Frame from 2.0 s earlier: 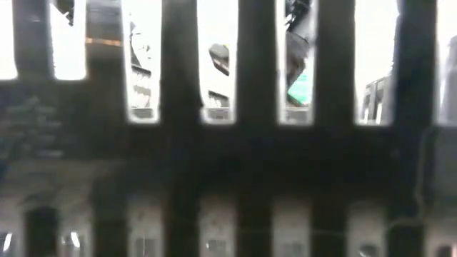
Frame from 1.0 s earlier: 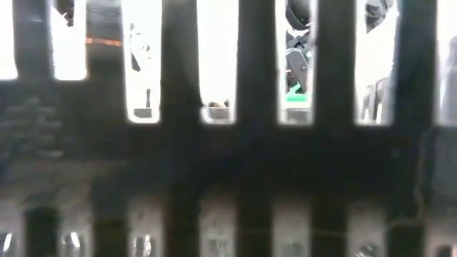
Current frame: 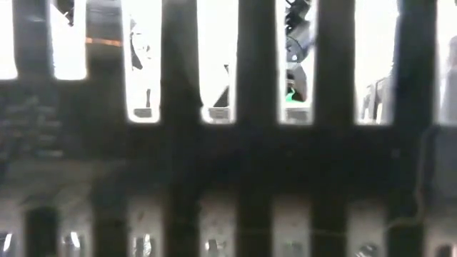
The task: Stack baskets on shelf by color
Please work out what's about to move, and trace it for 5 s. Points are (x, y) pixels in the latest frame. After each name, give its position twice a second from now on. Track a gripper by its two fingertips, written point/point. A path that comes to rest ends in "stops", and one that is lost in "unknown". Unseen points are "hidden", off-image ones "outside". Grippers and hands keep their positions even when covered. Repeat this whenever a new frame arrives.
black slotted plastic basket: (218, 127) (218, 128) (218, 129) (214, 127) (200, 123) (187, 124) (203, 125) hidden hidden hidden (89, 32)
left gripper: (74, 27)/(71, 27) (74, 27)/(71, 27) (74, 27)/(71, 27) (75, 28)/(72, 28) (76, 29)/(73, 29) (78, 31)/(75, 32) (79, 31)/(76, 32) (79, 33)/(76, 34) (80, 34)/(77, 35) (81, 36)/(79, 37) (88, 43)/(85, 44)
right gripper: (246, 128)/(257, 134) (246, 130)/(257, 135) (246, 131)/(257, 135) (244, 125)/(253, 129) (238, 124)/(245, 128) (237, 137)/(244, 140) (239, 136)/(249, 140) (207, 128)/(220, 134) (175, 128)/(187, 134) (152, 113)/(159, 117) (107, 46)/(111, 51)

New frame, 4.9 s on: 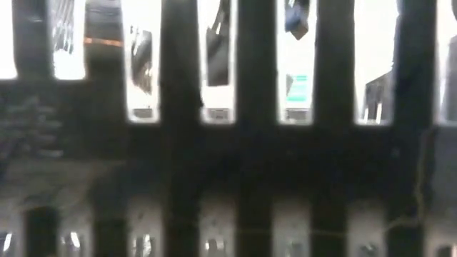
black slotted plastic basket: (89, 32) hidden (163, 36) (174, 57) (176, 67) (179, 78) (180, 78) (181, 73) (181, 73) (182, 83) (184, 92)
left gripper: (84, 39)/(81, 40) (104, 57)/(100, 59) (104, 57)/(100, 59) (104, 57)/(100, 59) (107, 62)/(103, 63) (110, 66)/(106, 68) (111, 67)/(107, 69) stops
right gripper: (107, 46)/(111, 51) outside (180, 32)/(184, 35) (189, 57)/(192, 60) (190, 67)/(194, 70) (192, 78)/(196, 80) (193, 77)/(197, 79) (193, 70)/(196, 72) (193, 69)/(196, 72) (194, 81)/(198, 83) (194, 90)/(200, 93)

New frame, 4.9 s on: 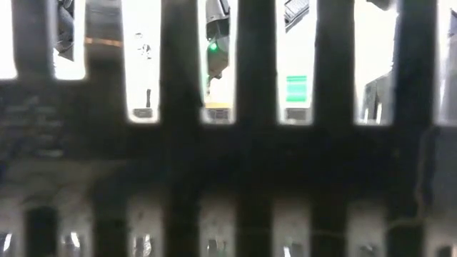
black slotted plastic basket: (228, 128) (228, 128) (228, 128) (228, 128) (228, 128) (227, 128) (224, 127) (189, 93) (107, 9) (192, 17) (187, 41)
left gripper: (111, 70)/(107, 71) (111, 70)/(107, 71) (111, 69)/(107, 70) (137, 67)/(133, 69) (164, 66)/(160, 68) (170, 69)/(166, 70) (145, 76)/(140, 77) (128, 77)/(122, 79) (124, 69)/(116, 71) (103, 36)/(91, 39) (101, 37)/(95, 40)
right gripper: (195, 90)/(199, 92) (191, 91)/(205, 96) (182, 64)/(196, 70) (210, 63)/(221, 68) (237, 62)/(246, 66) (257, 64)/(264, 67) (266, 71)/(273, 74) (271, 75)/(278, 79) outside (198, 6)/(201, 8) (191, 28)/(194, 30)

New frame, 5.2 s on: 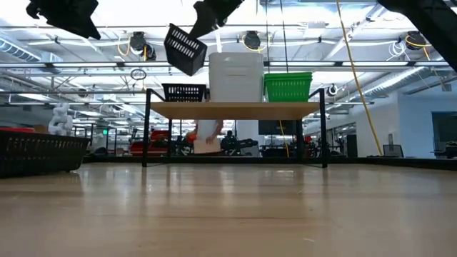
black slotted plastic basket: (186, 50) (186, 63) (185, 75) (184, 87) (184, 91) (184, 91) (183, 91) (183, 91) (182, 91) (179, 88) (179, 89)
left gripper: (101, 38)/(97, 40) (101, 38)/(97, 40) (104, 40)/(100, 43) (109, 45)/(106, 47) (130, 54)/(127, 56) (162, 65)/(159, 68) (187, 76)/(184, 79) (185, 81)/(180, 86) (184, 85)/(176, 93) (180, 82)/(176, 86) (182, 78)/(179, 81)
right gripper: (188, 37)/(191, 39) (187, 55)/(191, 58) (191, 51)/(195, 53) (199, 33)/(203, 34) (229, 31)/(239, 37) (275, 40)/(294, 56) (311, 47)/(338, 70) (309, 45)/(336, 69) (307, 43)/(335, 68) (306, 39)/(334, 67) (305, 34)/(334, 64)

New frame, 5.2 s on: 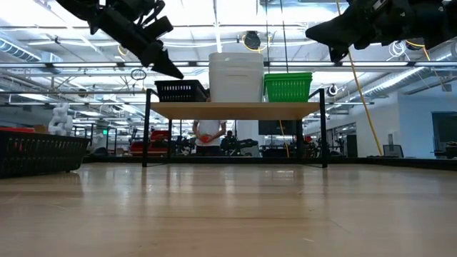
black slotted plastic basket: (40, 153) (40, 153) (40, 153) (41, 153) (42, 152) (41, 137) (82, 138) (98, 138) stops
left gripper: (184, 76)/(181, 79) (157, 46)/(154, 52) (133, 56)/(129, 61) (124, 71)/(120, 74) (124, 71)/(120, 74) (124, 71)/(120, 74) (123, 71)/(119, 74) (123, 71)/(118, 75) (122, 71)/(117, 75) (120, 72)/(115, 76) (119, 74)/(114, 77)
right gripper: (305, 34)/(333, 62) (220, 39)/(251, 53) (134, 53)/(158, 61) (73, 84)/(88, 95) (29, 124)/(38, 139) (39, 132)/(50, 158) (77, 163)/(91, 160) (134, 170)/(151, 161) (183, 164)/(192, 164) (192, 165)/(205, 172) (165, 162)/(187, 169)

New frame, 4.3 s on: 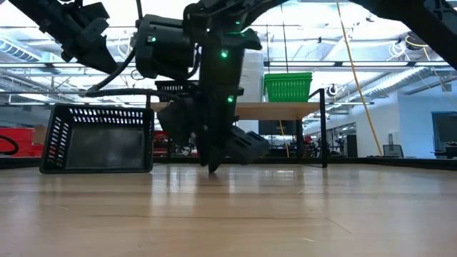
black slotted plastic basket: (98, 138) (98, 138) (98, 138) (102, 138) (109, 131) (151, 129) (129, 142) (109, 154) (117, 150) (125, 146) (128, 59)
left gripper: (121, 71)/(116, 75) (119, 73)/(114, 77) (118, 75)/(113, 79) (117, 76)/(113, 79) (117, 76)/(112, 79) (115, 78)/(109, 82) (116, 77)/(111, 81) (117, 76)/(112, 79) (118, 75)/(113, 79) (118, 75)/(113, 79) (114, 78)/(108, 83)
right gripper: (203, 166)/(212, 173) (176, 163)/(194, 170) (149, 161)/(176, 167) (146, 158)/(174, 167) (141, 156)/(149, 163) (159, 153)/(166, 158) (159, 124)/(168, 131) (153, 101)/(164, 111) (149, 122)/(158, 129) (146, 142)/(151, 146) (152, 36)/(157, 40)

